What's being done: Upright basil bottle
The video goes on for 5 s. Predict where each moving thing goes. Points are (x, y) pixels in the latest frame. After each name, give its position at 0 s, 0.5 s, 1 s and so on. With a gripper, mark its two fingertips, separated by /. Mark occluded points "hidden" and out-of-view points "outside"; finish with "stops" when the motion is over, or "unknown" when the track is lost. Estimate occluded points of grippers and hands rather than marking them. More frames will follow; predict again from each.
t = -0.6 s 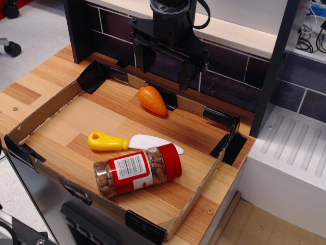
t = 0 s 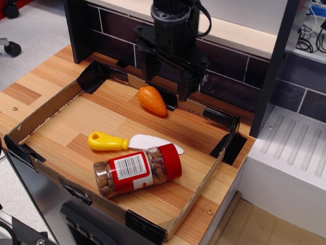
red-capped basil bottle: (138, 170) (138, 170) (138, 170) (138, 170) (138, 170) (137, 170) (139, 167) (151, 157) (161, 152) (152, 154) (152, 154)
black robot gripper: (148, 80)/(183, 101) (154, 102)/(178, 130) (160, 124)/(174, 159) (162, 137)/(172, 176) (162, 146)/(171, 183) (162, 151)/(170, 187) (161, 146)/(169, 179) (159, 127)/(168, 159) (154, 121)/(163, 152) (149, 111)/(158, 144) (150, 78)/(160, 111)

